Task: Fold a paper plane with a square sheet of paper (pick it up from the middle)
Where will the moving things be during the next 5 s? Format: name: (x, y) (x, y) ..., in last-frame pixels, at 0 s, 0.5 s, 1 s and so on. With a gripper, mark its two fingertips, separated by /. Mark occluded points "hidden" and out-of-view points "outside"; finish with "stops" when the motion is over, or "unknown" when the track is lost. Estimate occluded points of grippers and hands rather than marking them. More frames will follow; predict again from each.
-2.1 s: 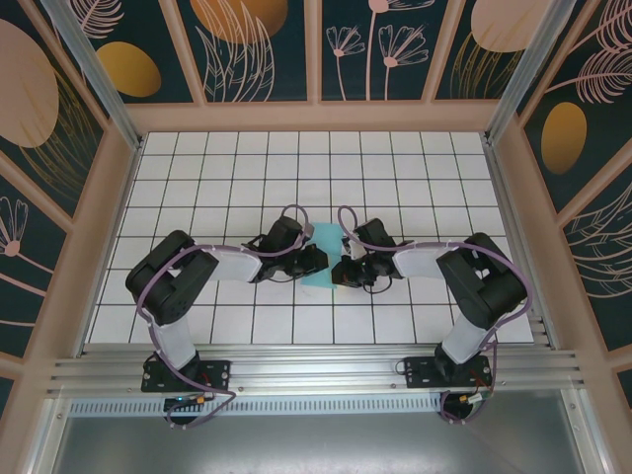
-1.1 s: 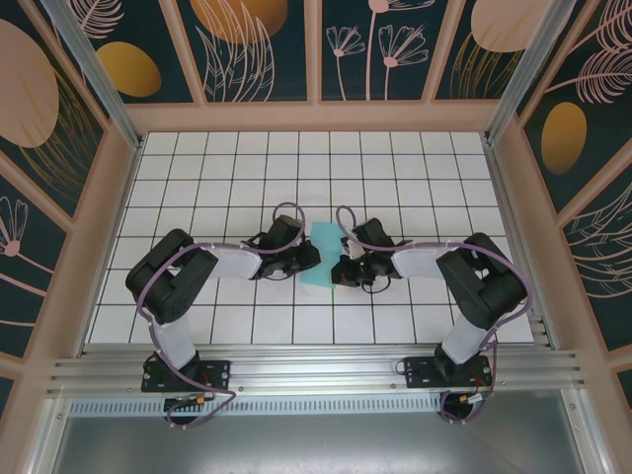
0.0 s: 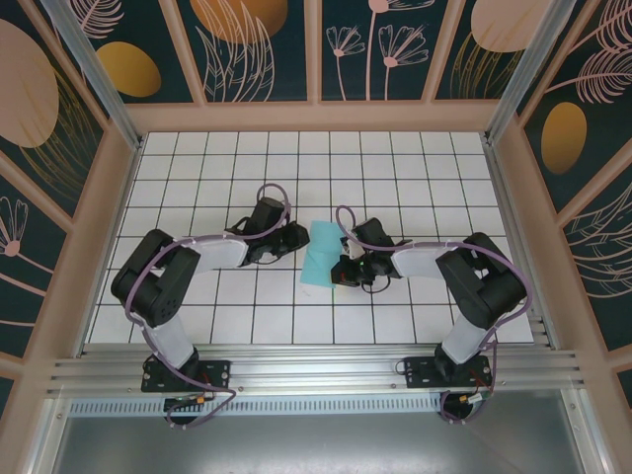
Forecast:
robot's left gripper: (304, 240)/(308, 238) (323, 253)/(326, 252) stops

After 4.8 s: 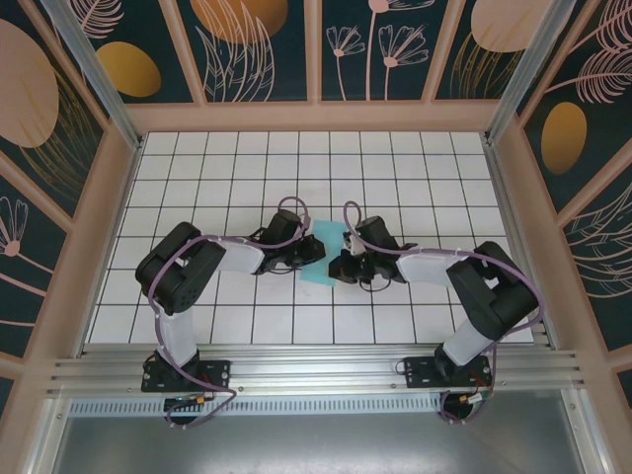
robot's left gripper: (321, 254)/(324, 253) (320, 253)/(325, 252) (321, 254)/(324, 253) (318, 257)/(321, 256) (308, 246)/(311, 244) (310, 238)/(313, 237) (320, 253)/(322, 252) (319, 253)/(321, 252) (319, 253)/(321, 252) (319, 252)/(321, 251) (318, 249)/(323, 247)
robot's right gripper: (328, 274)/(329, 275) (326, 276)/(327, 277) (327, 276)/(327, 277) (327, 277)/(328, 277) (328, 277)/(328, 277) (328, 277)/(328, 277) (328, 276)/(328, 276) (323, 267)/(324, 268) (326, 270)/(327, 270) (333, 278)/(335, 279) (338, 258)/(346, 263)

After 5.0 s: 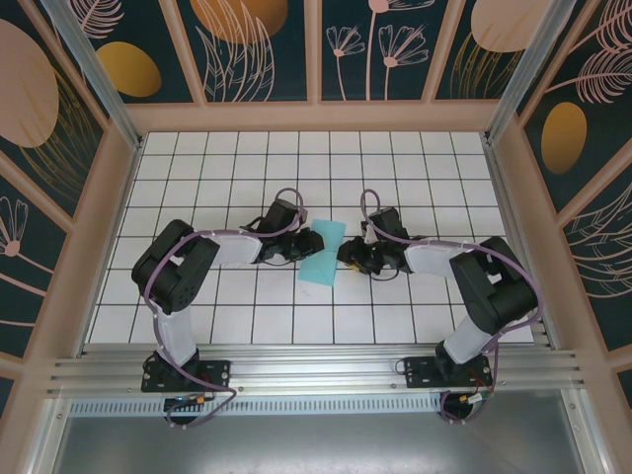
light blue paper sheet: (322, 252) (322, 252) (322, 252) (322, 252) (321, 251) (323, 247) (339, 231) (361, 238) (354, 246) (345, 250) (345, 250)
robot's left gripper: (318, 249)/(323, 247) (318, 247)/(323, 244) (316, 248)/(322, 245) (315, 250)/(321, 248) (316, 248)/(321, 246) (312, 237)/(319, 235) (285, 223)/(296, 219) (250, 224)/(267, 216) (232, 224)/(249, 214) (262, 227)/(276, 222) (330, 231)/(336, 230)
robot's right gripper: (338, 258)/(346, 263) (332, 255)/(341, 260) (331, 255)/(340, 261) (329, 253)/(336, 258) (328, 254)/(333, 258) (330, 257)/(331, 257) (348, 229)/(348, 229) (381, 228)/(382, 228) (339, 255)/(344, 255) (331, 232)/(345, 235) (363, 249)/(373, 256)

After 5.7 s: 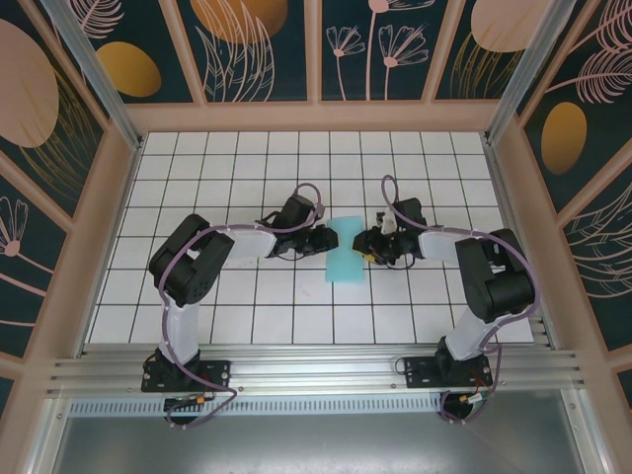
robot's left gripper: (332, 245)/(338, 243) (329, 248)/(335, 246) (319, 236)/(328, 236) (320, 262)/(335, 271) (343, 271)/(359, 288) (341, 267)/(354, 282) (345, 269)/(346, 270) (343, 266)/(343, 267) (345, 269)/(346, 269) (343, 267)/(344, 267) (337, 260)/(338, 260)
robot's right gripper: (352, 248)/(360, 254) (353, 247)/(358, 251) (355, 249)/(355, 250) (353, 251)/(353, 252) (353, 251)/(354, 251) (353, 250)/(354, 251) (353, 252)/(355, 253) (360, 239)/(366, 244) (352, 226)/(354, 227) (348, 238)/(349, 239) (348, 238)/(349, 239)

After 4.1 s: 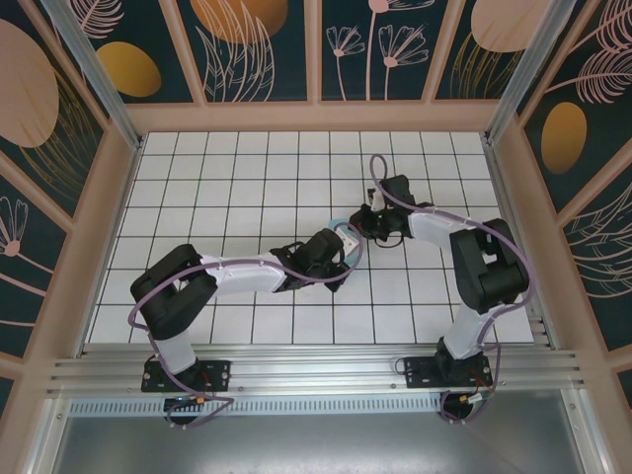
robot's left gripper: (345, 269)/(346, 269) (342, 264)/(342, 265) (337, 259)/(337, 260) (335, 254)/(335, 255) (334, 254)/(334, 254) (332, 256)/(334, 257) stops
robot's right gripper: (349, 227)/(351, 228) (348, 238)/(349, 238) (348, 238)/(349, 239) (348, 238)/(349, 239) (348, 238)/(350, 239) (348, 238)/(350, 239) (348, 238)/(350, 239) (347, 237)/(350, 238) (356, 234)/(357, 235) (344, 254)/(344, 254) (345, 259)/(345, 259)

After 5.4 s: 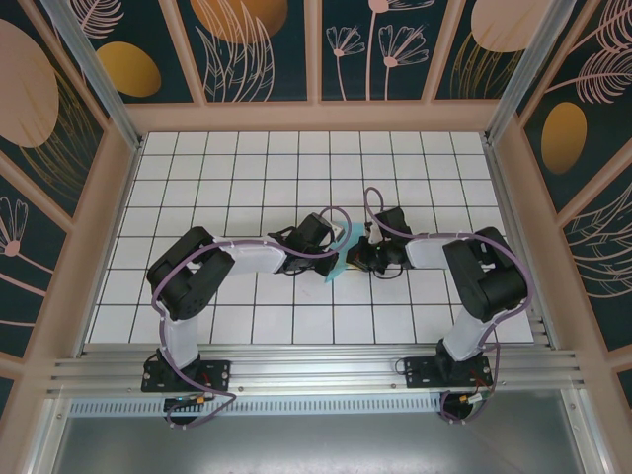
robot's left gripper: (331, 259)/(332, 260) (331, 259)/(332, 260) (330, 259)/(332, 260) (330, 259)/(332, 260) (330, 259)/(332, 260) (330, 259)/(332, 260) (322, 251)/(333, 256) (344, 252)/(349, 253) (343, 262)/(348, 262) (340, 267)/(340, 267) (338, 270)/(339, 270)
robot's right gripper: (346, 261)/(347, 262) (350, 253)/(351, 254) (352, 253)/(353, 253) (358, 252)/(359, 253) (353, 247)/(355, 248) (344, 257)/(345, 257) stops

